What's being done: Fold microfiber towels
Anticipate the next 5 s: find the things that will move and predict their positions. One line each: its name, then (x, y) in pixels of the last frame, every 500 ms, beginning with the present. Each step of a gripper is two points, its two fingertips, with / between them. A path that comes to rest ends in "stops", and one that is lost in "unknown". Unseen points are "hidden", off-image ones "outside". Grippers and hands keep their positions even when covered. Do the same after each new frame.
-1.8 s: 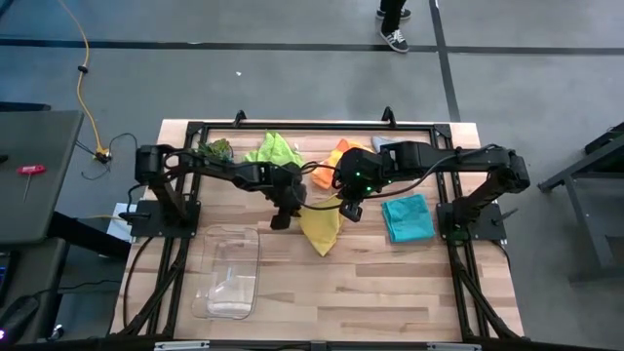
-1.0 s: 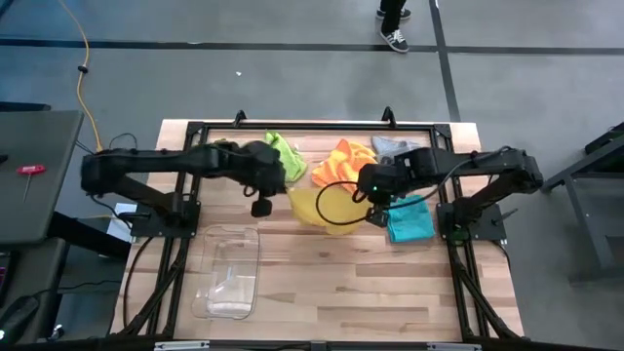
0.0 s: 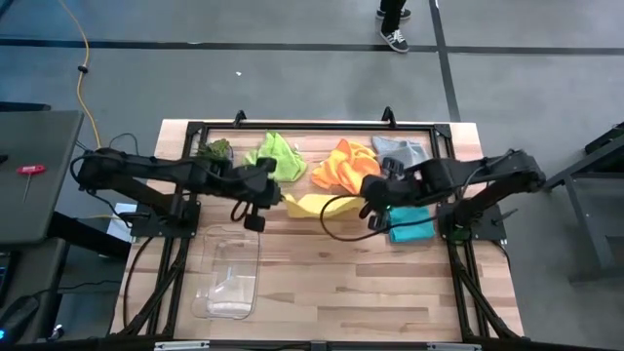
yellow microfiber towel: (324, 207) (320, 219) (324, 237) (325, 249) (326, 250) (327, 240) (329, 214) (331, 199) (336, 176) (337, 176) (336, 214)
robot's left gripper: (285, 198)/(285, 198) (285, 220)/(285, 220) (278, 262)/(278, 262) (278, 291)/(278, 291) (275, 275)/(275, 275) (287, 245)/(287, 245) (288, 185)/(288, 185) (282, 180)/(282, 180) (285, 146)/(285, 146) (285, 148)/(285, 148) (284, 217)/(284, 217)
robot's right gripper: (367, 196)/(367, 196) (363, 228)/(363, 228) (361, 263)/(361, 263) (377, 293)/(377, 293) (370, 275)/(370, 275) (371, 247)/(371, 247) (379, 198)/(379, 198) (382, 182)/(382, 182) (390, 153)/(390, 153) (388, 160)/(388, 160) (393, 207)/(393, 207)

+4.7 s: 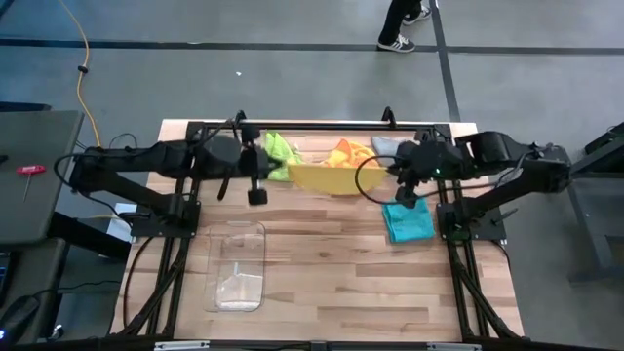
yellow microfiber towel: (337, 178) (334, 238) (347, 253) (341, 236) (343, 231) (346, 227) (348, 225) (346, 226) (343, 227) (338, 233) (328, 244)
robot's left gripper: (287, 165)/(287, 165) (285, 227)/(285, 227) (293, 231)/(293, 231) (300, 197)/(300, 197) (299, 190)/(300, 192) (296, 180)/(299, 188) (302, 203)/(301, 214) (310, 248)/(310, 249) (303, 250)/(303, 250) (287, 269)/(287, 269) (288, 292)/(288, 292)
robot's right gripper: (387, 171)/(387, 171) (401, 210)/(401, 210) (392, 223)/(392, 223) (391, 207)/(391, 207) (391, 195)/(391, 195) (390, 196)/(393, 193) (386, 201)/(394, 189) (386, 220)/(395, 207) (381, 220)/(389, 208) (378, 226)/(386, 214) (377, 228)/(384, 215)

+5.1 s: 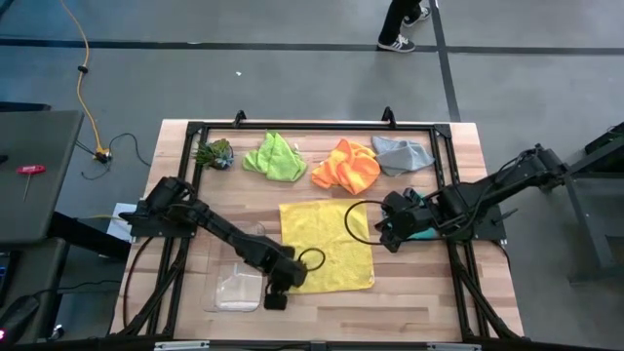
yellow microfiber towel: (326, 246) (326, 246) (327, 247) (326, 246) (326, 246) (326, 246) (326, 245) (326, 245) (326, 245) (326, 243) (327, 229)
robot's left gripper: (289, 287)/(289, 287) (295, 232)/(295, 233) (285, 192)/(289, 200) (281, 199)/(286, 208) (280, 208)/(286, 216) (282, 208)/(282, 208) (284, 208)/(284, 208) (285, 207)/(285, 208) (285, 208)/(285, 208) (285, 208)/(285, 208) (288, 190)/(288, 190)
robot's right gripper: (376, 227)/(384, 214) (371, 219)/(378, 205) (369, 199)/(379, 189) (368, 195)/(378, 185) (369, 193)/(379, 183) (372, 202)/(382, 194) (362, 209)/(370, 200) (360, 205)/(365, 199) (361, 204)/(363, 200) (366, 206)/(366, 206) (369, 190)/(369, 190)

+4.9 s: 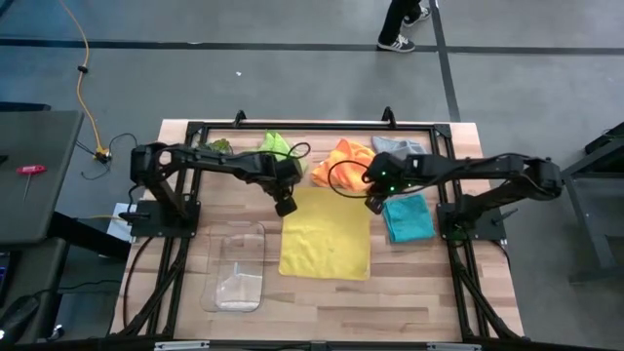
yellow microfiber towel: (327, 234) (328, 211) (328, 213) (327, 221) (326, 223) (326, 223) stops
robot's left gripper: (287, 194)/(287, 194) (290, 173)/(290, 173) (292, 184)/(292, 184) (291, 212)/(291, 212) (286, 214)/(286, 214) (289, 220)/(289, 220) (283, 217)/(283, 223) (287, 205)/(286, 216) (310, 190)/(310, 200) (302, 154)/(303, 162) (279, 153)/(279, 160)
robot's right gripper: (367, 193)/(367, 193) (371, 176)/(371, 176) (368, 190)/(368, 190) (370, 215)/(370, 215) (369, 230)/(369, 230) (366, 233)/(366, 233) (363, 232)/(363, 231) (369, 230)/(375, 217) (374, 219)/(382, 208) (372, 205)/(383, 202) (361, 219)/(374, 219)

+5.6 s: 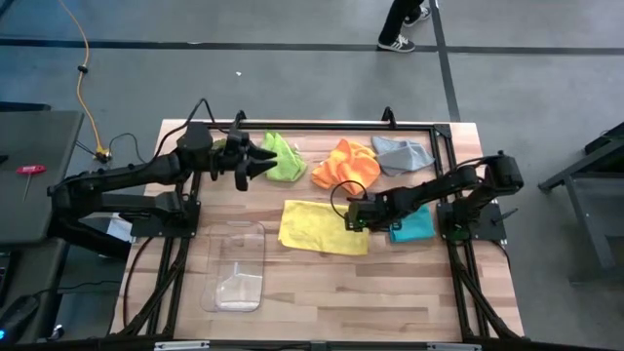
yellow microfiber towel: (325, 228) (333, 224) (341, 221) (339, 220) (330, 220) (326, 220) (325, 220) (325, 220) (326, 220) (328, 219) (335, 219)
robot's right gripper: (357, 227)/(371, 228) (365, 224)/(368, 223) (378, 211)/(378, 211) (356, 208)/(356, 208) (330, 210)/(330, 210) (317, 217)/(317, 217) (311, 212)/(314, 212) (331, 209)/(343, 206) (338, 215)/(351, 214) (336, 222)/(346, 221) (347, 215)/(348, 215)

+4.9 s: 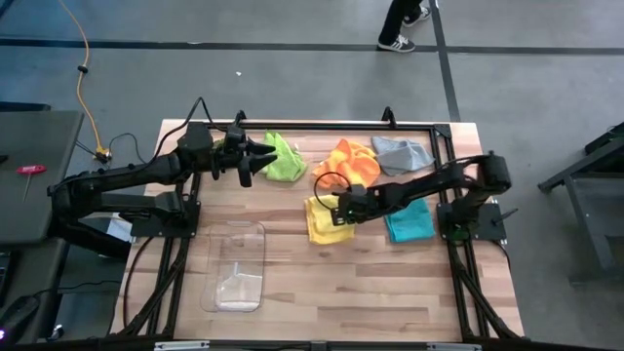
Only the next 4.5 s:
yellow microfiber towel: (330, 218) (355, 220) (381, 221) (402, 222) (403, 218) stops
robot's right gripper: (346, 217)/(346, 217) (373, 215)/(373, 215) (412, 211)/(412, 211) (419, 218)/(419, 218) (418, 211)/(419, 211) (415, 204)/(426, 203) (364, 174)/(374, 171) (348, 143)/(357, 139) (335, 142)/(343, 137) (339, 145)/(346, 139)

